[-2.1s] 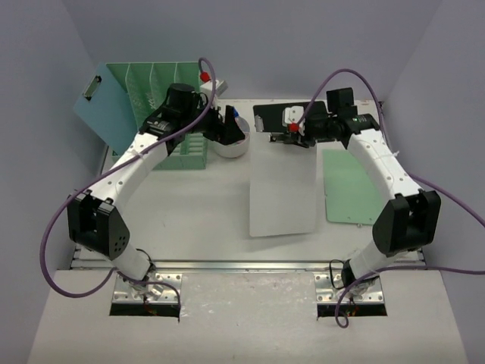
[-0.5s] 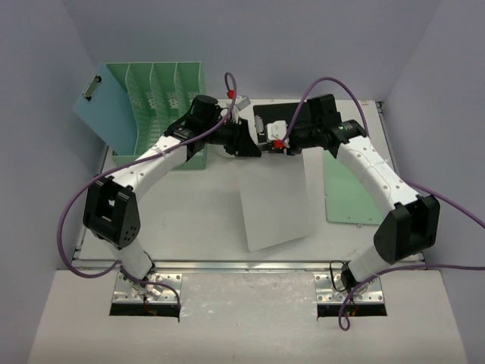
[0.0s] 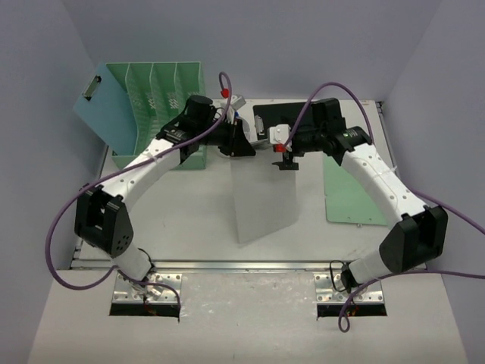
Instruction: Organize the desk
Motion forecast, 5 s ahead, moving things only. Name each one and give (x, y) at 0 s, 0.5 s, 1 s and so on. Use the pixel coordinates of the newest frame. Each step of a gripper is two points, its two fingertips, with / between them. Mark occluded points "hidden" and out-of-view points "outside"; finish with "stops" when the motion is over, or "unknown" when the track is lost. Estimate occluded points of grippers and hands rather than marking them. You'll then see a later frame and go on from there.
white clipboard: (264, 189) (205, 142) (146, 95) (122, 65) (136, 75) (131, 70) (126, 68) (134, 78) (134, 96) (138, 98) (140, 107)
robot's left gripper: (254, 152)/(255, 153) (204, 121)/(205, 122) (120, 78)/(122, 78) (111, 38)/(113, 38) (122, 46)/(124, 46) (117, 43)/(119, 43) (113, 41)/(115, 42) (121, 48)/(123, 49) (120, 76)/(122, 76) (126, 72)/(128, 73) (127, 92)/(136, 92)
robot's right gripper: (272, 163)/(270, 133) (283, 159)/(291, 129) (287, 159)/(297, 130) (285, 166)/(295, 138) (285, 167)/(294, 139) (284, 169)/(292, 141) (284, 169)/(292, 141) (283, 170)/(291, 143) (282, 171)/(290, 144) stops

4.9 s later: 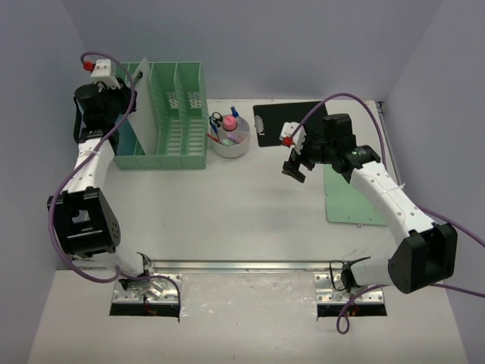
white clipboard: (142, 107) (132, 108) stops
black clipboard: (292, 124) (292, 124) (292, 124) (292, 124) (292, 124) (292, 124) (295, 123) (304, 124) (311, 133) (318, 149) (321, 164)
robot's left gripper: (131, 91)/(134, 91) (105, 79)/(131, 79) (73, 65)/(109, 63) (76, 80)/(112, 77) (82, 87)/(116, 84) (83, 88)/(117, 84) (85, 89)/(118, 85) (91, 87)/(124, 86) (153, 89)/(180, 99) (219, 129)/(240, 133) (250, 162)/(269, 163)
robot's right gripper: (282, 171)/(291, 145) (291, 166)/(306, 147) (277, 129)/(297, 123) (263, 129)/(280, 125) (256, 126)/(272, 124) (254, 133)/(269, 130) (263, 129)/(264, 129) (275, 135)/(278, 135) (281, 128)/(284, 127) (288, 140)/(291, 141) (288, 149)/(290, 151)

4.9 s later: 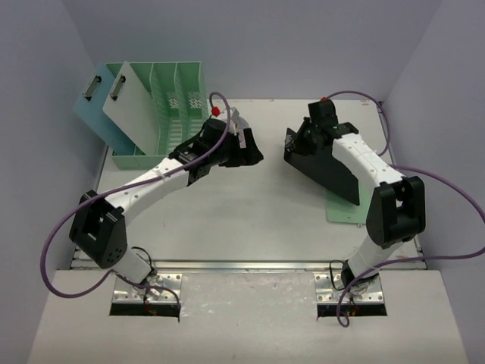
black clipboard: (321, 163) (319, 168) (315, 173) (310, 183) (302, 197) (298, 205) (295, 206) (294, 205) (292, 200) (286, 192) (273, 175)
robot's left gripper: (242, 158)/(262, 158) (264, 165)/(280, 166) (273, 166)/(287, 166) (279, 170)/(279, 170) (267, 187)/(267, 187) (266, 184)/(266, 184) (263, 183)/(263, 183) (261, 178)/(267, 187) (259, 177)/(262, 183) (262, 176)/(262, 176) (254, 173)/(254, 174)
robot's right gripper: (289, 148)/(291, 149) (286, 152)/(288, 154) (282, 157)/(284, 159) (277, 159)/(283, 164) (312, 116)/(322, 115) (306, 142)/(306, 136) (297, 159)/(297, 157) (293, 165)/(293, 165) (292, 158)/(292, 158) (292, 153)/(292, 153) (295, 156)/(292, 136)

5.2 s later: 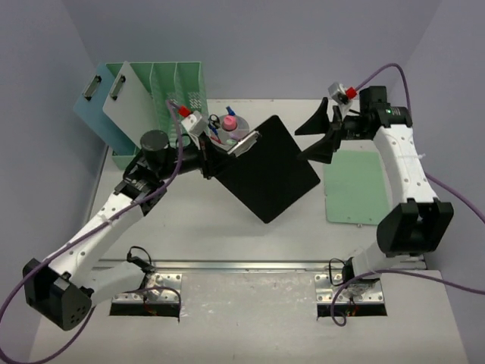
black clipboard: (268, 169) (171, 95) (131, 60) (147, 75) (153, 89) (156, 103) (154, 106) stops
green clipboard: (355, 187) (355, 187) (355, 187) (355, 187) (355, 187) (355, 187) (355, 187) (355, 187) (355, 187) (356, 183) (348, 180)
robot's left gripper: (237, 158)/(238, 159) (146, 101)/(148, 101) (117, 63)/(119, 63) (143, 73)/(145, 74) (139, 77)/(141, 78) (147, 89)/(149, 89) (129, 88)/(152, 84) (93, 37)/(132, 43) (117, 76)/(150, 81) (119, 76)/(152, 80) (178, 102)/(200, 120)
robot's right gripper: (299, 155)/(296, 134) (306, 140)/(313, 119) (305, 144)/(312, 125) (304, 148)/(311, 130) (303, 150)/(309, 133) (304, 153)/(312, 138) (315, 178)/(325, 159) (336, 222)/(339, 203) (335, 232)/(338, 214) (334, 214)/(334, 214) (334, 183)/(334, 183)

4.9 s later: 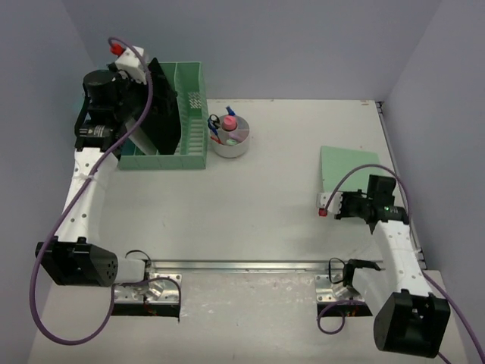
green clipboard: (353, 180) (334, 177) (317, 179) (308, 181) (298, 178) (288, 175) (290, 175) (290, 177) (288, 179) (283, 186) (275, 185)
robot's left gripper: (149, 83)/(177, 94) (230, 154)/(237, 179) (278, 169)/(279, 194) (298, 174)/(298, 185) (283, 173)/(283, 173) (266, 172)/(266, 173) (268, 158)/(269, 179) (284, 163)/(283, 177) (285, 165)/(285, 173) (280, 162)/(281, 170) (273, 158)/(274, 166)
robot's right gripper: (334, 199)/(334, 199) (322, 185)/(322, 185) (307, 184)/(307, 184) (302, 182)/(302, 182) (307, 188)/(310, 165) (315, 175)/(315, 170) (313, 172)/(313, 172) (313, 174)/(313, 174) (313, 174)/(313, 174) (313, 179)/(318, 150) (310, 173)/(314, 149)

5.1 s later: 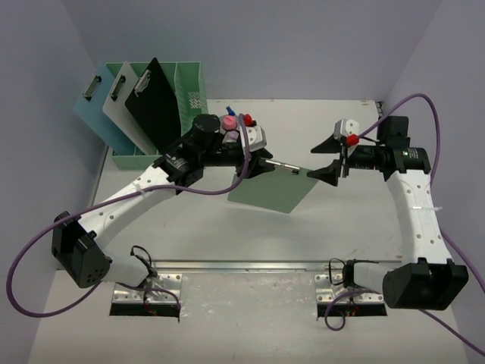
green clipboard: (274, 184) (276, 181) (277, 181) (280, 182) (278, 179) (245, 145) (154, 62) (178, 74) (176, 79) (184, 94) (181, 101)
robot's left gripper: (274, 160)/(275, 167) (273, 162)/(274, 169) (273, 158)/(273, 169) (271, 163)/(270, 171) (271, 167)/(271, 168) (231, 144)/(232, 145) (146, 76)/(148, 76) (173, 69)/(175, 69) (168, 71)/(170, 72) (178, 83)/(179, 83) (176, 90)/(177, 90)
robot's right gripper: (307, 173)/(310, 153) (295, 172)/(295, 172) (296, 172)/(296, 172) (296, 173)/(296, 173) (297, 182)/(297, 159) (313, 156)/(326, 132) (312, 153)/(325, 133) (311, 155)/(324, 136) (310, 156)/(322, 138) stops

